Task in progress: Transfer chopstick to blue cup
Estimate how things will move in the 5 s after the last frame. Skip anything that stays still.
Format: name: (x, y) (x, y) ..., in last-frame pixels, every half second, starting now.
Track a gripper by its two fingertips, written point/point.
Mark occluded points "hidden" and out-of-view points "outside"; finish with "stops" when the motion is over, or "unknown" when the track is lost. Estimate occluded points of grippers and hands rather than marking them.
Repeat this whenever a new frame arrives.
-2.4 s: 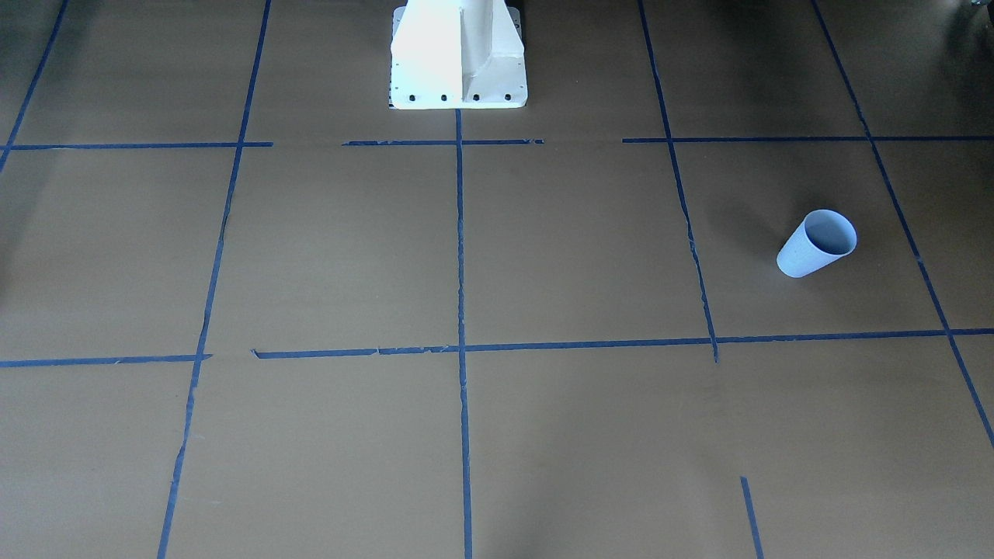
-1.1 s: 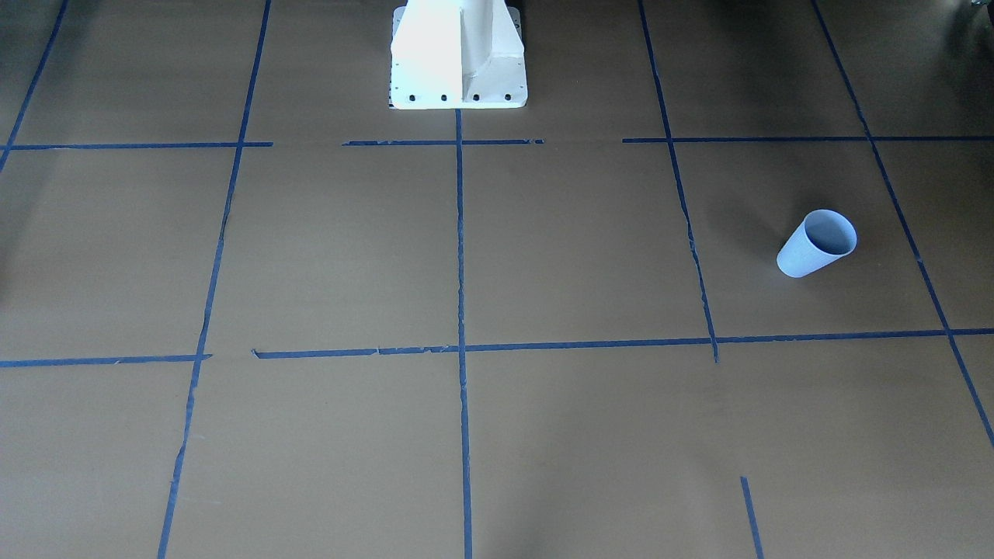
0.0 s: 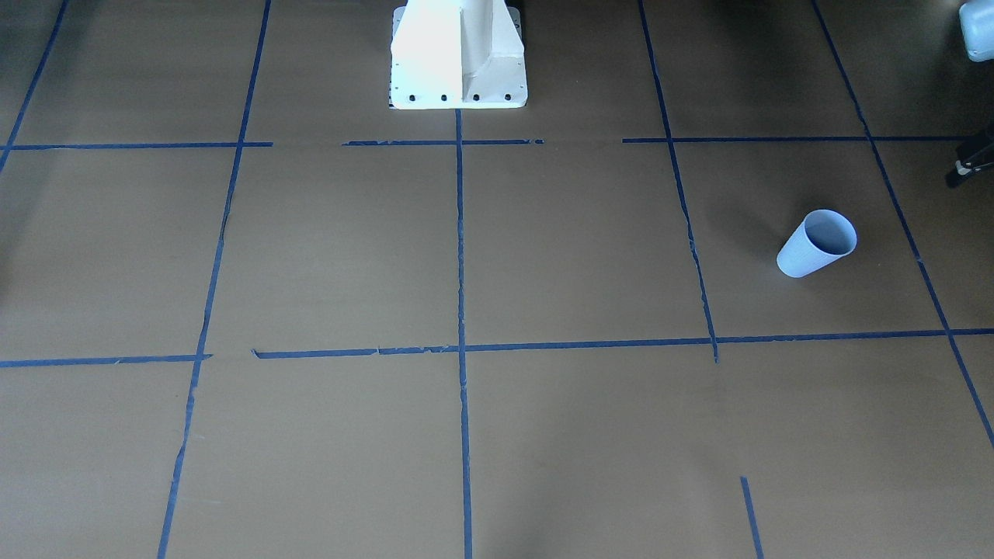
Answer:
blue cup: (815, 244) (815, 244) (815, 244) (815, 243) (814, 242) (811, 240) (705, 211) (599, 182) (520, 186) (466, 222) (451, 230)
robot's left gripper: outside/(951, 183) (937, 212)/(884, 207) (899, 228)/(847, 225) (879, 241)/(828, 238) (859, 242)/(816, 240) (833, 241)/(829, 241) (806, 203)/(804, 203) (660, 167)/(658, 167) (522, 185)/(520, 185) (484, 220)/(481, 221) (471, 228)/(469, 228)

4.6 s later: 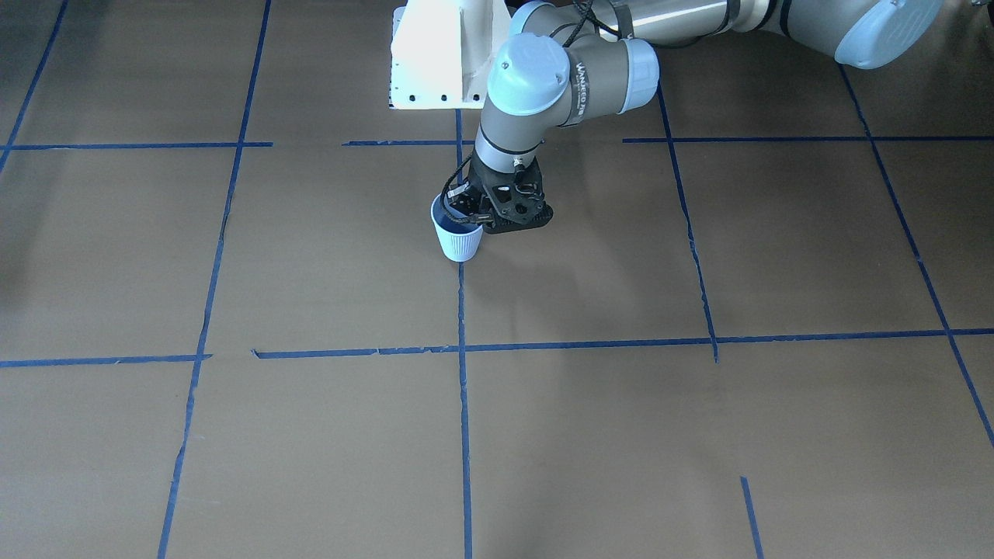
robot's left gripper: (480, 222)/(478, 222) (472, 228)/(468, 228) (491, 225)/(455, 230) (518, 221)/(462, 226) (581, 214)/(523, 218) (677, 195)/(615, 196) (741, 183)/(676, 186) (758, 181)/(692, 185) (761, 181)/(696, 185) (765, 176)/(700, 180) (765, 171)/(701, 175)

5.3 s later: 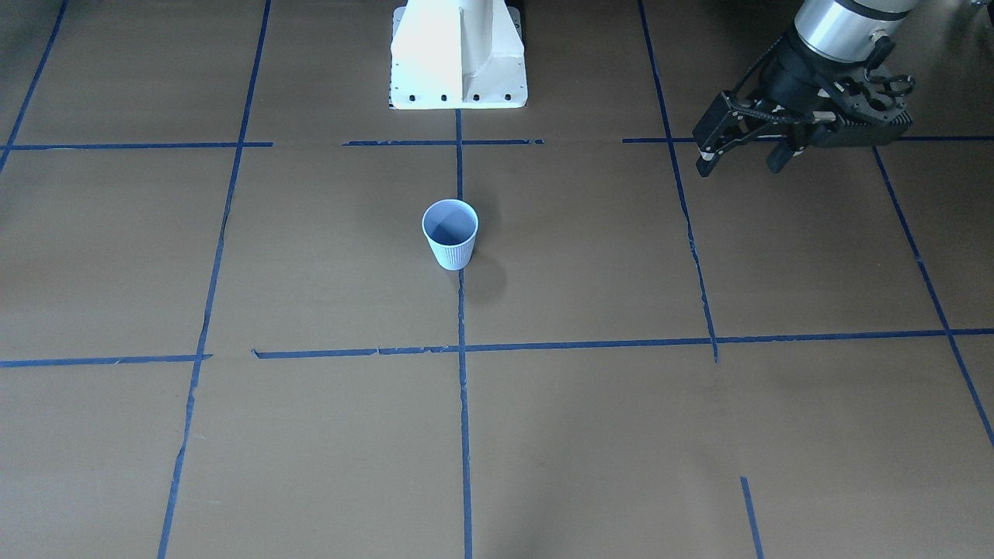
pink chopstick: hidden hidden hidden hidden hidden hidden hidden (380, 173) (419, 186) (444, 204) (447, 229)
robot's left gripper: (765, 169)/(700, 173) (765, 167)/(701, 171) (765, 165)/(701, 168) (764, 161)/(700, 163) (777, 168)/(711, 168) (856, 191)/(784, 184) (946, 195)/(870, 186) (974, 192)/(898, 183) stops
robot's right gripper: outside outside outside outside outside outside (193, 166)/(184, 165) (373, 174)/(365, 174) (430, 197)/(422, 197) (443, 199)/(435, 199) (475, 182)/(411, 185)

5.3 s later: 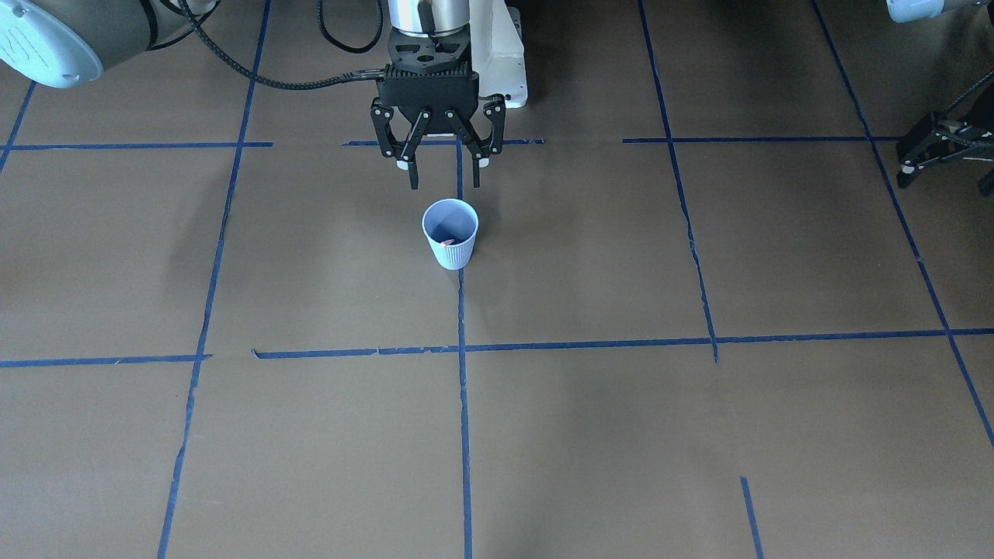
robot's left gripper: (992, 191)/(916, 186) outside/(973, 193) outside outside outside outside stops
robot's right gripper: (460, 176)/(386, 180) (294, 185)/(212, 197) (48, 207)/outside outside outside outside outside outside outside outside outside

